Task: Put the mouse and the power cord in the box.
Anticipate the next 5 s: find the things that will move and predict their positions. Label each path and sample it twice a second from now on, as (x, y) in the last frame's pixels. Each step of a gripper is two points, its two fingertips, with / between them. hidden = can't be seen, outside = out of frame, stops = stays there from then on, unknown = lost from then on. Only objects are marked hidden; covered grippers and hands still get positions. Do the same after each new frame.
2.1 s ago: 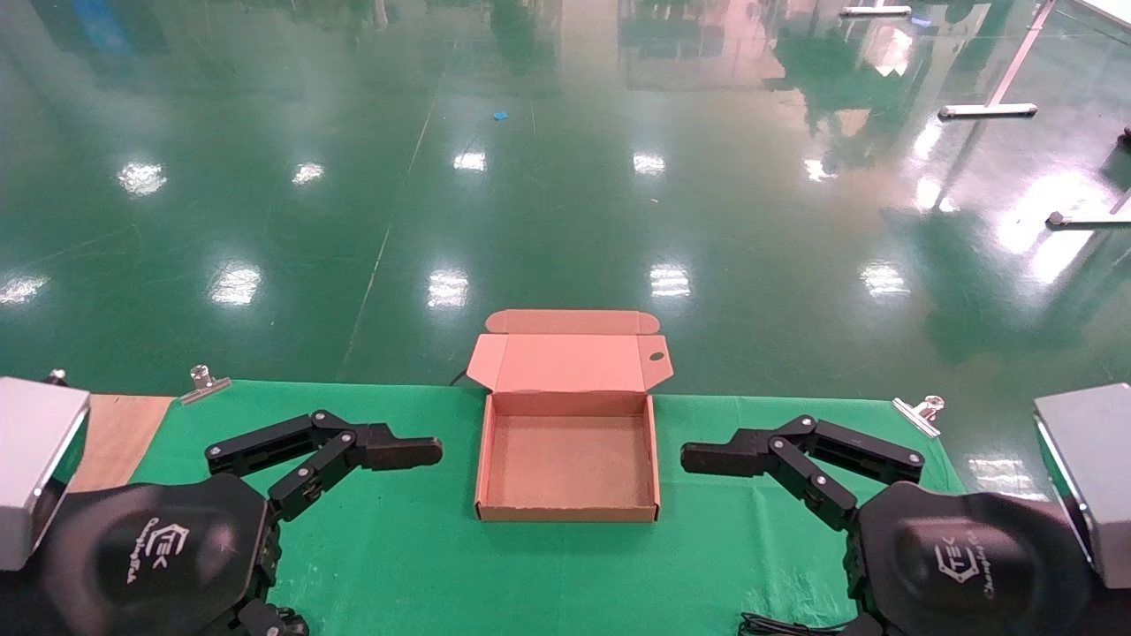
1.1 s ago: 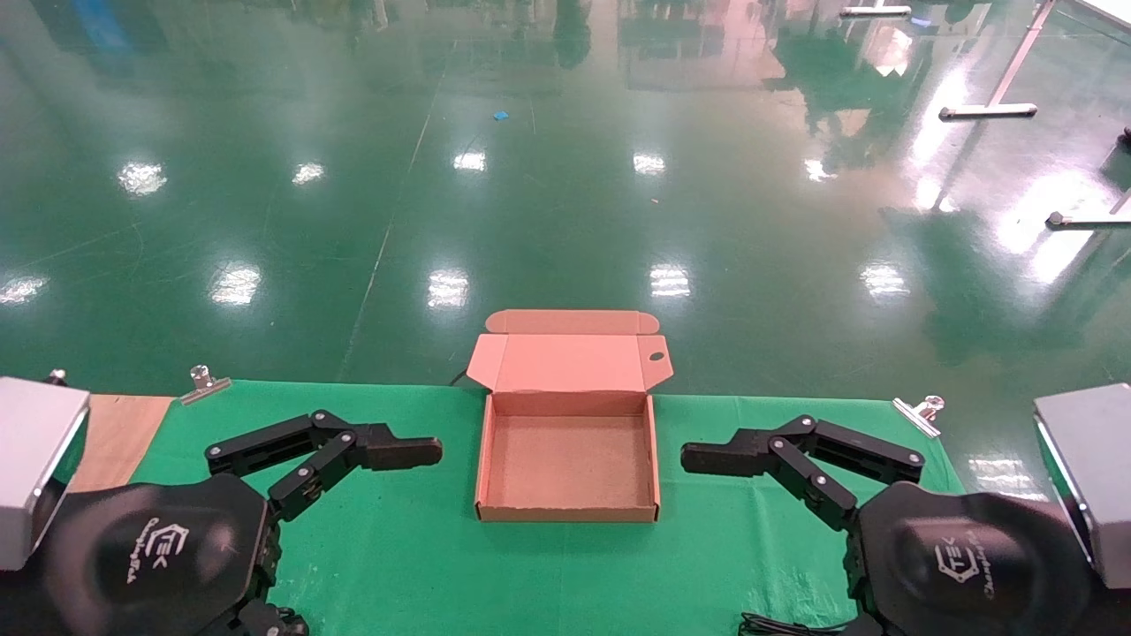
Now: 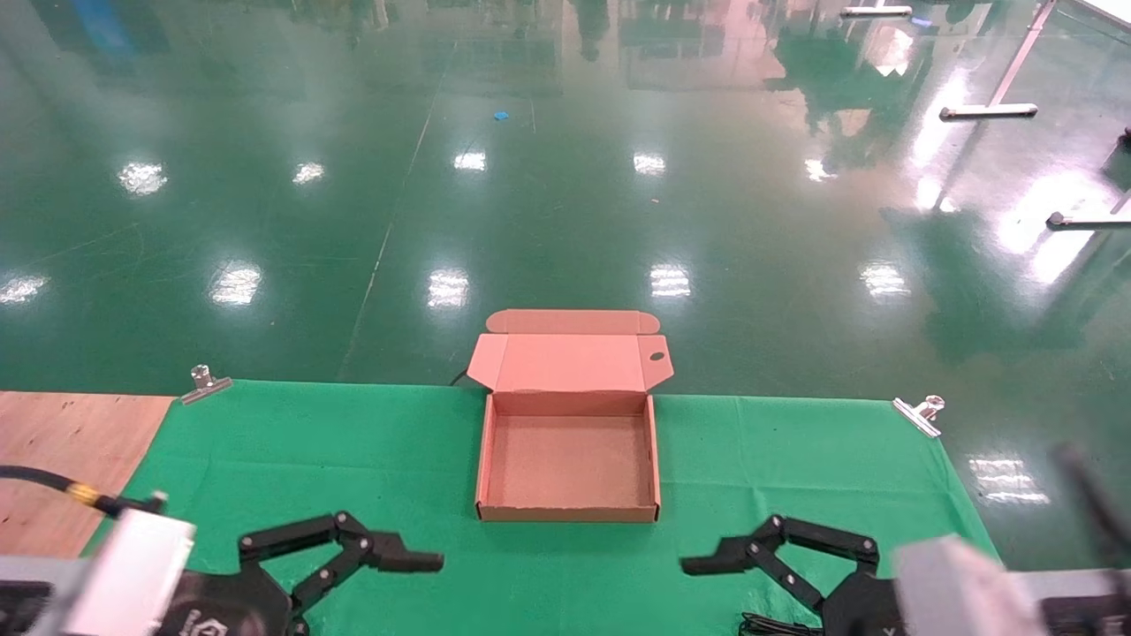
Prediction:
black power cord: (221, 624) (221, 624) (221, 624) (221, 624) (221, 624) (219, 627) (216, 632) (218, 617) (260, 542) (362, 382) (455, 276)
black wired mouse: (831, 632) (831, 632) (831, 632) (831, 632) (831, 632) (833, 631) (837, 629) (846, 616) (815, 557) (725, 434) (660, 336)
robot's left gripper: outside/(420, 569) outside/(338, 589) outside/(257, 589) outside/(258, 583) outside/(248, 588) outside/(242, 595) outside/(232, 618) outside/(232, 628) (263, 542)/(266, 532) (384, 353)/(386, 343) (459, 285)/(460, 275)
robot's right gripper: outside/(695, 608) outside/(786, 594) outside/(800, 577) outside/(796, 591) outside/(793, 594) outside/(793, 597) outside/(789, 616) (794, 631)/(789, 619) (761, 520)/(759, 512) (678, 341)/(677, 334) (651, 305)/(650, 298)

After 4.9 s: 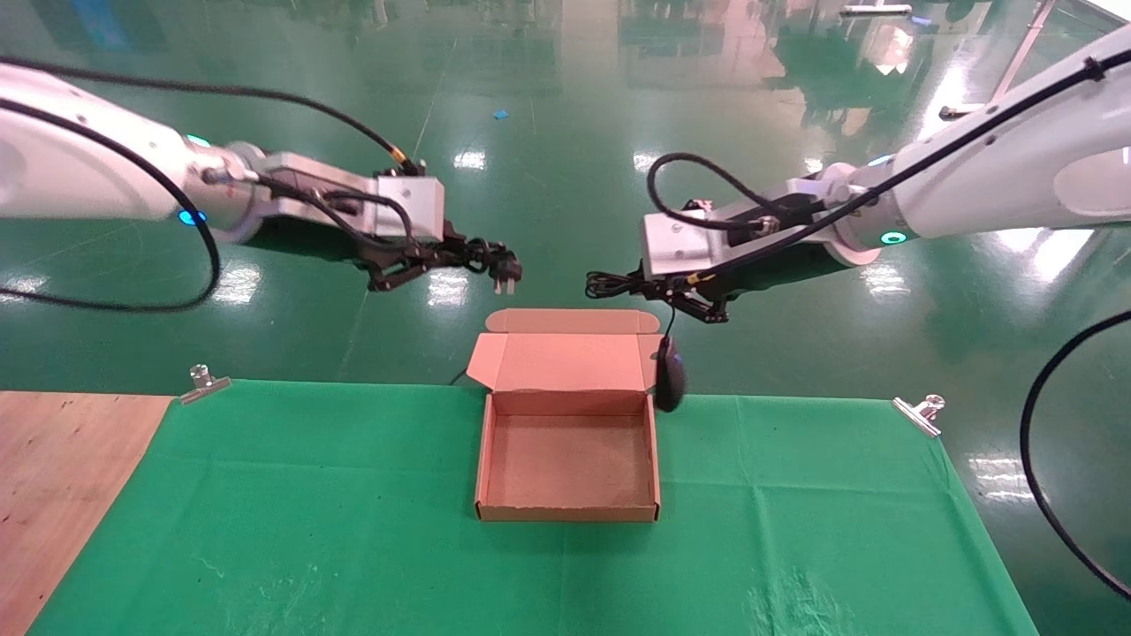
black power cord: (444, 254) (500, 362) (542, 411) (562, 434) stops
black wired mouse: (652, 336) (691, 339) (730, 380) (736, 400) (711, 396) (588, 404) (540, 437) (542, 455) (550, 467) (558, 479) (562, 479)
robot's left gripper: (449, 280)/(450, 270) (498, 321)/(499, 313) (550, 388)/(550, 380) (559, 413)/(560, 403) (533, 406)/(533, 381) (393, 402)/(383, 350) (317, 422)/(300, 359) (314, 423)/(295, 359) (328, 424)/(308, 358) (382, 426)/(355, 356) (424, 441)/(395, 360)
robot's right gripper: (648, 305)/(647, 298) (692, 319)/(691, 312) (746, 363)/(745, 356) (748, 372)/(748, 365) (702, 364)/(701, 357) (596, 371)/(595, 364) (530, 406)/(529, 400) (545, 432)/(544, 425) (546, 441)/(544, 421) (536, 496)/(542, 446) (543, 528)/(563, 450)

